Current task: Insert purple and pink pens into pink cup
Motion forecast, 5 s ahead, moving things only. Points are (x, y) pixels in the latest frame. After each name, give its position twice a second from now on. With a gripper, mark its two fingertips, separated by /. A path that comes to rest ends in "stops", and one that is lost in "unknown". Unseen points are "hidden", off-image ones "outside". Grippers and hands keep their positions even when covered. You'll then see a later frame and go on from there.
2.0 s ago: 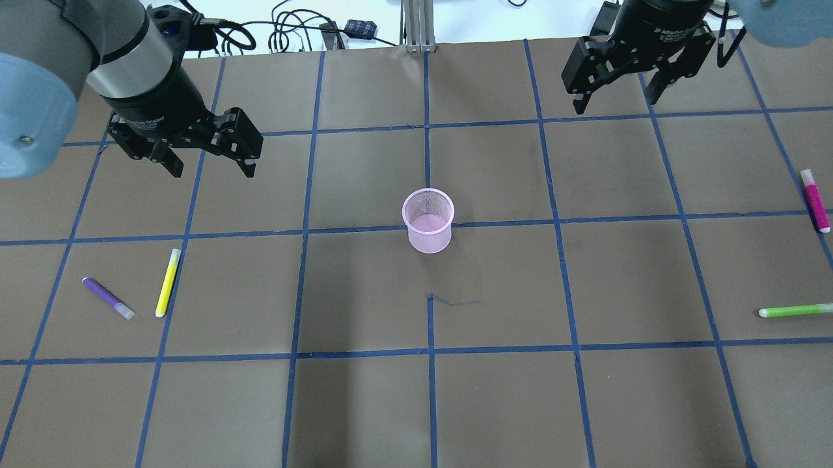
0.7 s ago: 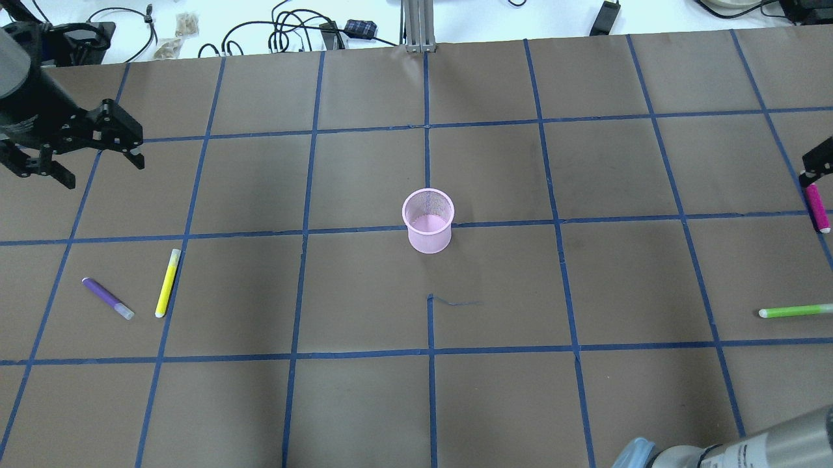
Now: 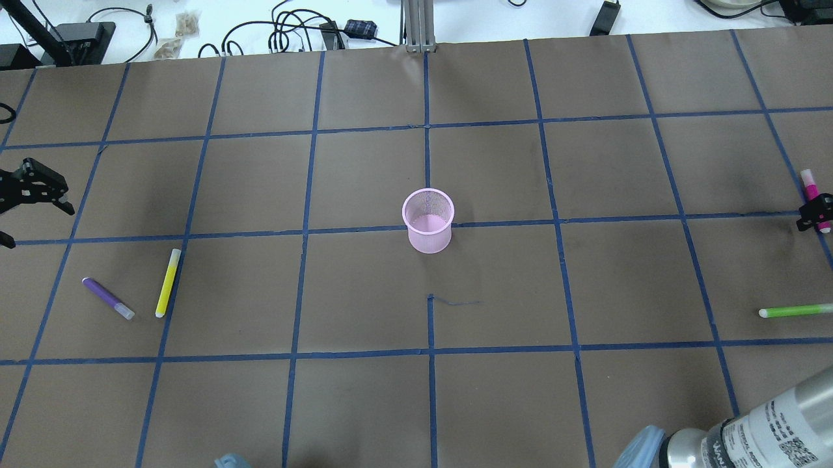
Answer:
pink pen: (815, 200) (815, 200) (813, 195) (806, 172) (692, 146) (554, 172) (473, 186) (418, 195) (414, 196) (411, 204) (415, 208)
purple pen: (108, 298) (108, 298) (108, 298) (108, 298) (108, 298) (105, 303) (79, 281) (60, 251) (71, 209) (90, 196) (135, 177)
robot's left gripper: (19, 244)/(72, 213) (22, 277)/(69, 244) (41, 287)/(85, 255) (62, 295)/(101, 266) (74, 298)/(108, 272) (86, 294)/(103, 281) (85, 284)/(92, 279) (37, 224)/(46, 219) (52, 184)/(61, 179) (76, 171)/(86, 166) (83, 164)/(93, 159)
robot's right gripper: (801, 226)/outside (807, 228)/outside (819, 225)/(828, 225) (804, 202)/(814, 203) (680, 172)/(690, 175) (534, 185)/(542, 191) (425, 202)/(431, 211) (392, 203)/(396, 213) (390, 204)/(394, 214) (383, 209)/(386, 218) (388, 195)/(397, 221)

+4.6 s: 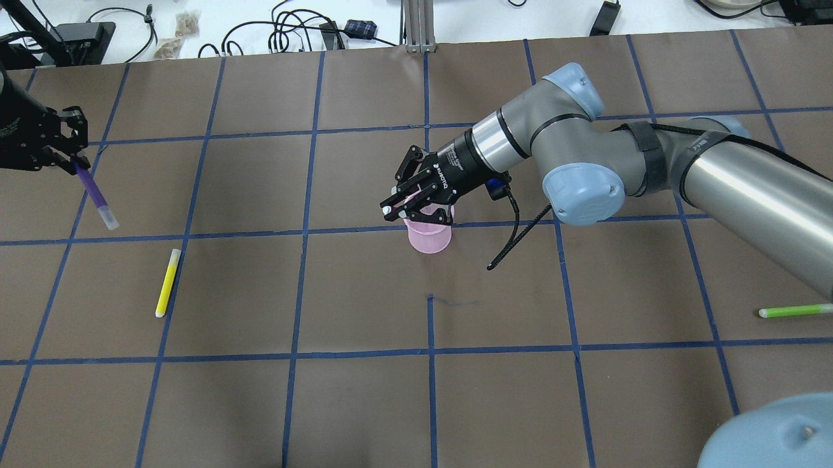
pink pen: (410, 205) (416, 209) (422, 213) (423, 213) stops
purple pen: (94, 194) (143, 174) (193, 154) (268, 157) (349, 165) (408, 178) (426, 194) (432, 204) (428, 208) (424, 212) (422, 213)
robot's left gripper: (78, 170)/(88, 165) (85, 162)/(95, 157) (164, 128)/(173, 123) (277, 126)/(286, 121) (356, 135)/(365, 131) (394, 148)/(403, 144) (411, 164)/(419, 161) (418, 176)/(426, 172) (414, 173)/(426, 168) (396, 177)/(440, 156) (366, 157)/(415, 140)
robot's right gripper: (382, 209)/(385, 219) (394, 185)/(405, 218) (466, 130)/(492, 175) (556, 135)/(610, 155) (589, 93)/(650, 106) (585, 78)/(648, 85) (600, 83)/(667, 80) (606, 109)/(672, 104) (606, 103)/(673, 97) stops

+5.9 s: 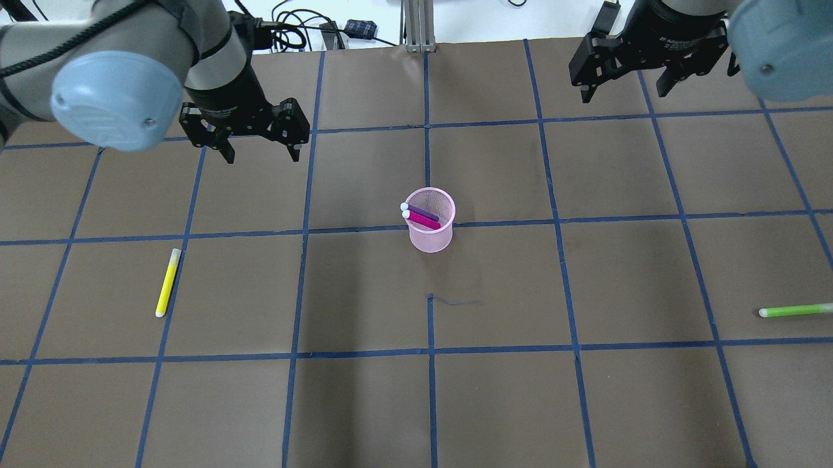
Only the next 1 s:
robot's left gripper: (238, 159)/(297, 157) (177, 171)/(240, 165) (158, 186)/(224, 179)
robot's right gripper: (586, 98)/(656, 93) (579, 105)/(648, 103) (578, 111)/(648, 110)

